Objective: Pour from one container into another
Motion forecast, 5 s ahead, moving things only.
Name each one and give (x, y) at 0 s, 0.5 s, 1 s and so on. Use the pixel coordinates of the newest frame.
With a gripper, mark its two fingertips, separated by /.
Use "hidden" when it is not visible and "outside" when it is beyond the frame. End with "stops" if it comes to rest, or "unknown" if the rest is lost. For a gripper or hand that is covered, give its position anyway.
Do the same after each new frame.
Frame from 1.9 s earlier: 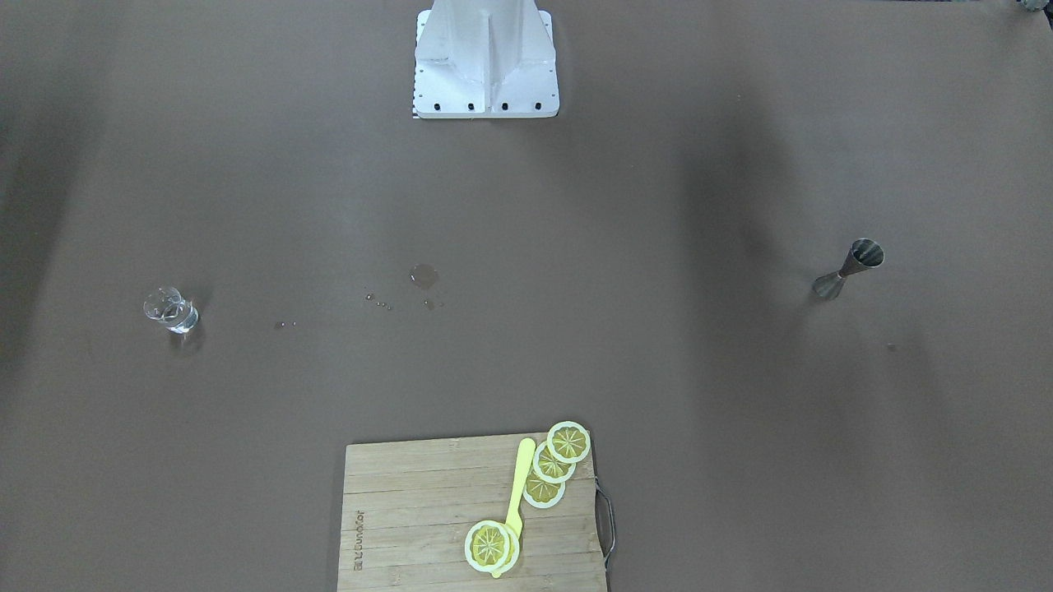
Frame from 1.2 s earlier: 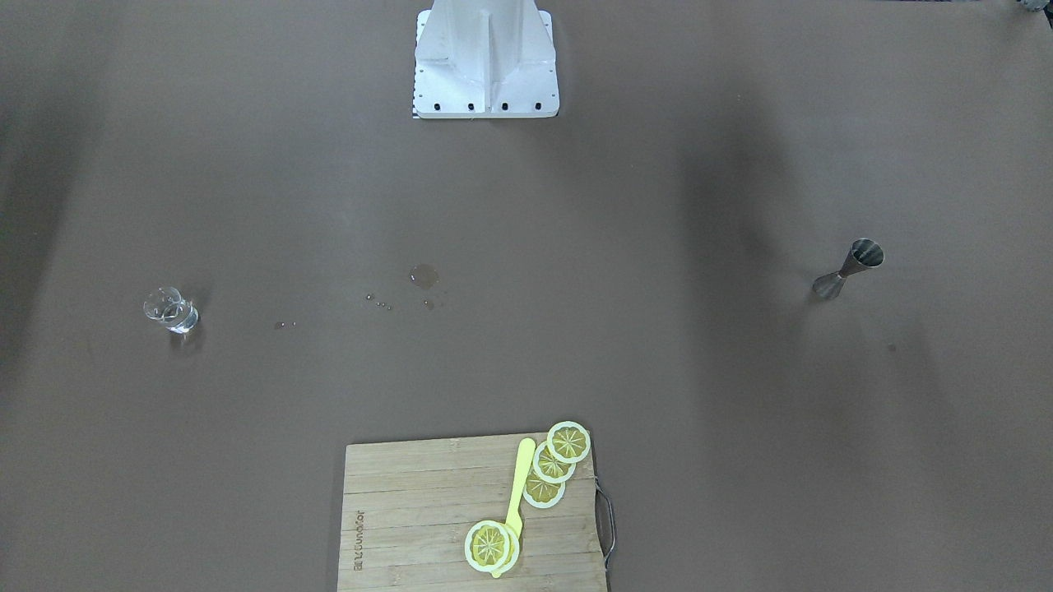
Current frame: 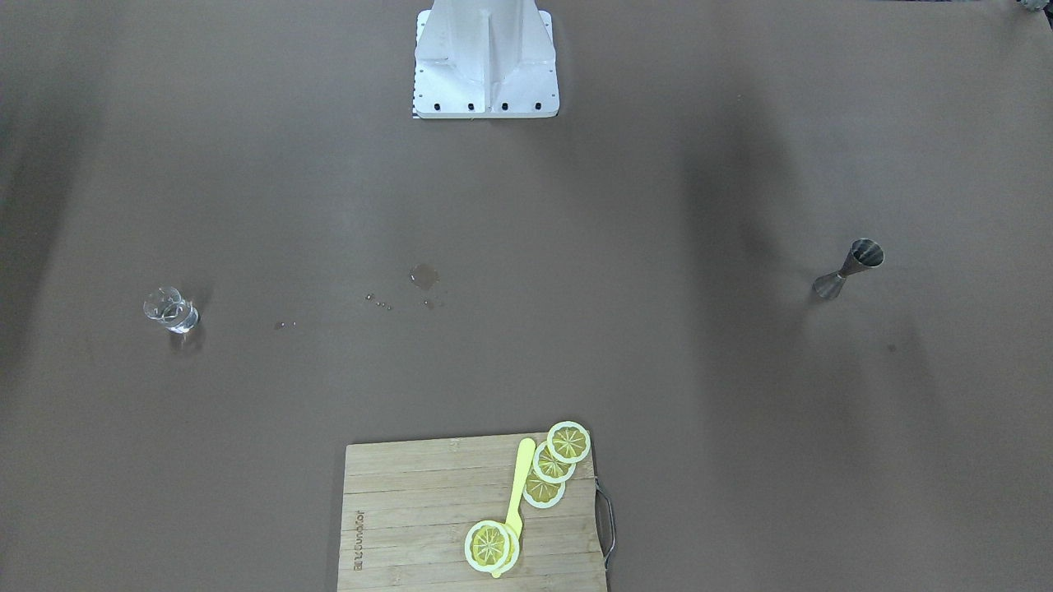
robot's left gripper: outside outside outside outside outside outside (1037, 233)/(971, 230) (1012, 231)/(943, 229) (982, 227)/(912, 228) (943, 220)/(879, 219) (906, 214)/(848, 212)
robot's right gripper: outside outside outside outside outside (36, 247)/outside (85, 244)/(23, 286) (137, 249)/(77, 283) (154, 255)/(93, 289) (160, 261)/(100, 297) (172, 267)/(114, 303)

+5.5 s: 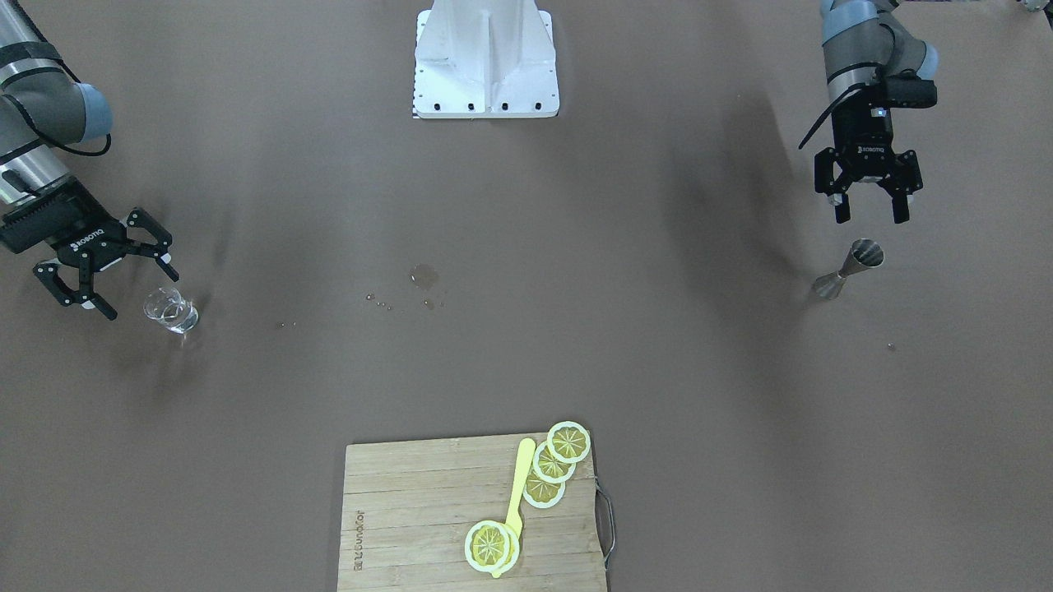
small clear glass cup: (171, 311) (171, 311) (171, 311) (171, 311) (171, 311) (171, 311) (170, 310) (162, 306) (151, 299) (131, 285) (138, 272)
robot's left gripper: (901, 223)/(846, 223) (890, 233)/(835, 234) (884, 246)/(830, 248) (886, 258)/(832, 261) (881, 266)/(828, 270) (880, 269)/(828, 274) (878, 272)/(827, 277) (877, 273)/(826, 278) (869, 278)/(829, 282) (853, 284)/(841, 285) (852, 284)/(841, 285)
robot's right gripper: (176, 283)/(118, 318) (191, 280)/(134, 315) (210, 292)/(153, 324) (212, 299)/(155, 331) (206, 300)/(153, 330) (197, 303)/(154, 328) (191, 309)/(158, 328) (188, 309)/(157, 327) (174, 295)/(145, 316) (152, 278)/(124, 304) (163, 265)/(137, 292)

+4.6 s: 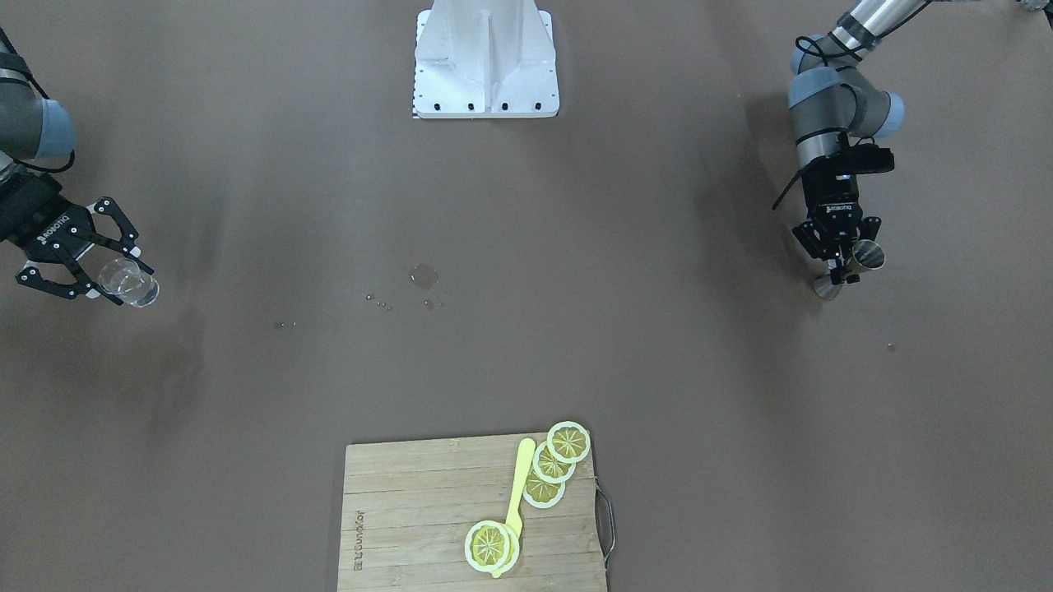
small clear glass cup: (128, 283) (139, 271) (146, 272) (152, 275) (166, 275) (191, 273) (205, 270) (220, 267) (248, 255) (276, 244) (304, 236)
steel double-cone jigger: (849, 270) (849, 270) (827, 261) (803, 251) (765, 244) (708, 240) (648, 237) (590, 237) (545, 254) (502, 268) (475, 270)
robot's left gripper: (853, 284)/(841, 285) (852, 283)/(840, 285) (844, 280)/(832, 280) (806, 270)/(793, 270) (767, 262)/(753, 259) (705, 262)/(691, 257) (647, 256)/(636, 248) (589, 261)/(581, 252) (542, 272)/(538, 262) (502, 289)/(499, 278) (465, 298)/(463, 286)
robot's right gripper: (151, 277)/(124, 303) (163, 264)/(138, 291) (166, 264)/(140, 293) (177, 267)/(152, 297) (185, 269)/(160, 299) (214, 267)/(191, 297) (227, 261)/(205, 292) (242, 259)/(221, 291) (273, 248)/(255, 281) (293, 237)/(276, 269) (319, 220)/(302, 253)

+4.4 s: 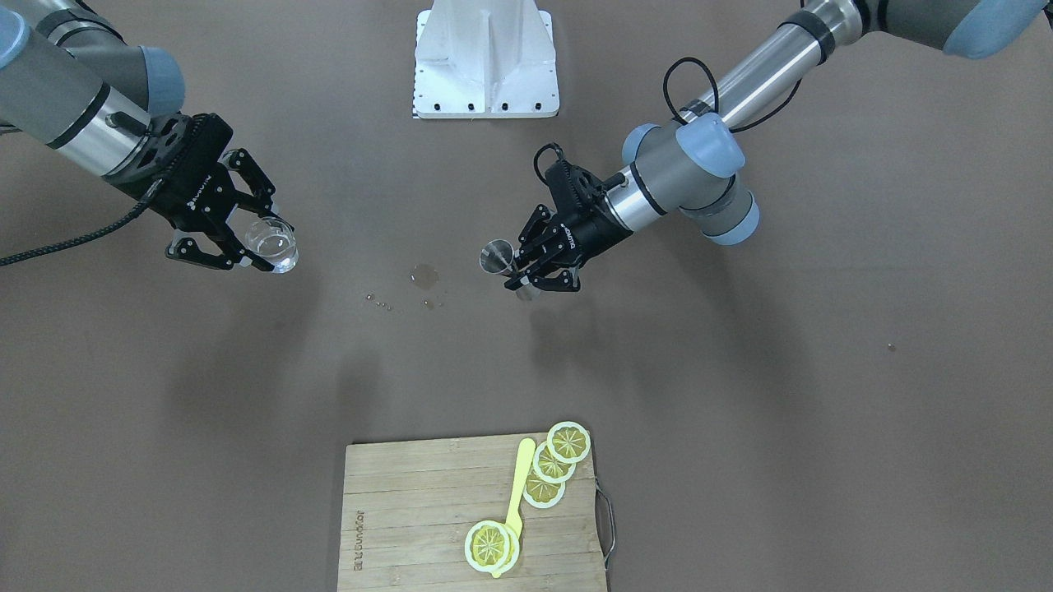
small clear glass cup: (271, 245) (300, 237) (328, 229) (349, 222) (361, 215) (374, 209) (380, 203) (385, 198) (388, 205) (391, 212) (400, 219)
steel double-cone jigger: (507, 268) (479, 269) (451, 271) (435, 268) (430, 261) (424, 255) stops
robot's left gripper: (508, 286)/(505, 275) (471, 296)/(469, 285) (443, 297)/(442, 285) (428, 281)/(426, 270) (423, 276)/(421, 265) stops
robot's right gripper: (292, 238)/(274, 271) (312, 224)/(296, 257) (348, 217)/(332, 250) (369, 219)/(354, 251) (383, 212)/(370, 244) (380, 204)/(367, 236) (384, 198)/(371, 230) (388, 193)/(375, 225) (387, 197)/(375, 229) (390, 207)/(378, 238) (395, 211)/(384, 243)

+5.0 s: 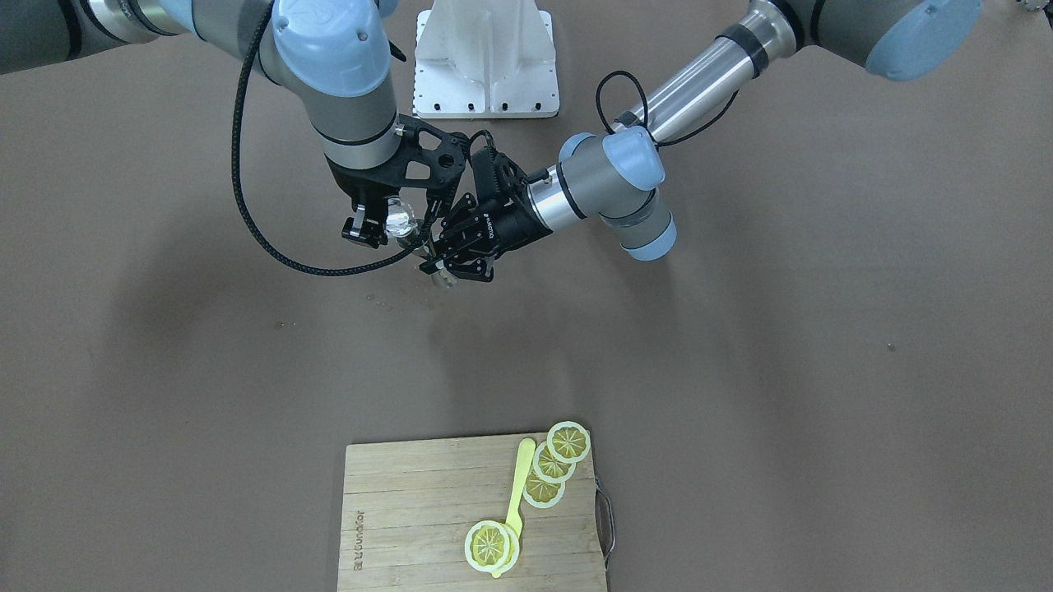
small clear glass cup: (400, 219) (397, 216) (395, 214) (389, 212) (369, 211) (344, 219) (314, 234) (279, 241) (232, 236) (184, 232) (129, 234)
steel double-cone jigger: (426, 253) (425, 252) (424, 251) (422, 249) (420, 248) (429, 245) (444, 243) (469, 247) (510, 260) (555, 274) (619, 289)
robot's left gripper: (422, 270)/(421, 258) (423, 269)/(422, 258) (422, 269)/(421, 258) (417, 267)/(416, 256) (416, 266)/(415, 255) (419, 266)/(418, 255) (438, 261)/(437, 250) (458, 263)/(456, 253) (496, 276)/(493, 265) (551, 297)/(546, 287) (602, 318)/(594, 308)
robot's right gripper: (395, 211)/(384, 243) (392, 205)/(382, 237) (391, 203)/(381, 236) (388, 204)/(380, 237) (371, 207)/(363, 240) (356, 216)/(341, 247) (337, 232)/(313, 261) (307, 243)/(275, 268) (266, 238)/(232, 261) (207, 228)/(173, 250) (149, 229)/(112, 250)

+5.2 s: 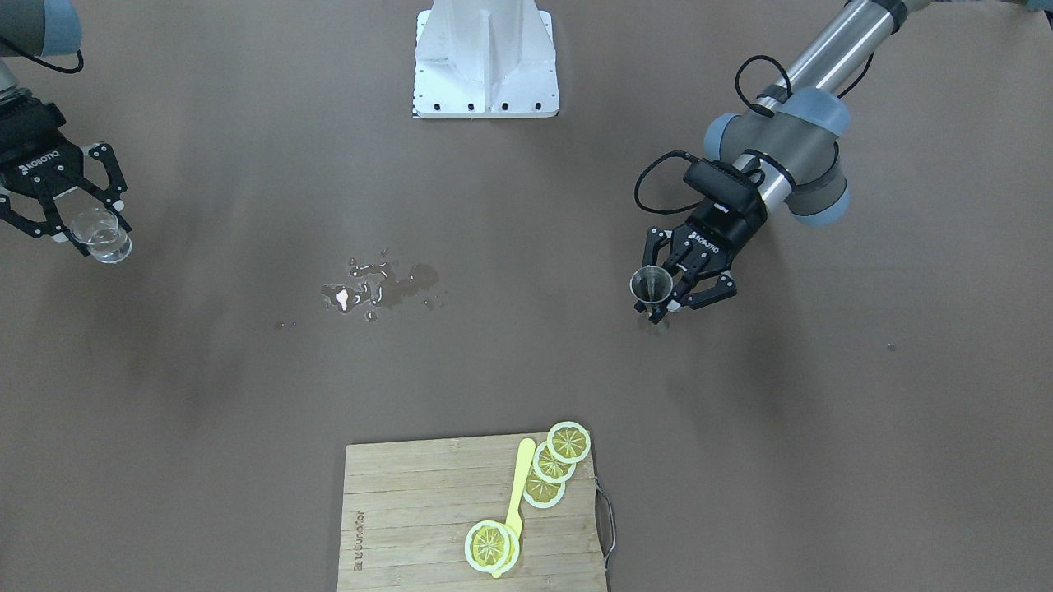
small clear glass cup: (102, 235) (85, 244) (67, 252) (39, 255) (30, 264) (32, 275) (33, 285) (43, 287) (52, 289) stops
steel double-cone jigger: (652, 296) (736, 268) (816, 241) (841, 226) (847, 224) (845, 226) (843, 228) (842, 234) (840, 239) stops
robot's left gripper: (646, 321)/(635, 312) (751, 295)/(736, 290) (820, 263)/(804, 261) (850, 244)/(835, 243) (845, 243)/(831, 243) (843, 246)/(830, 246) (843, 248)/(830, 249) (843, 251)/(831, 252) (843, 255)/(831, 255) stops
robot's right gripper: (127, 234)/(91, 254) (102, 245)/(66, 266) (90, 250)/(55, 271) (57, 253)/(23, 275) (50, 265)/(16, 287) (52, 279)/(19, 301) (60, 283)/(28, 306) (65, 283)/(34, 305) (68, 281)/(38, 303) stops

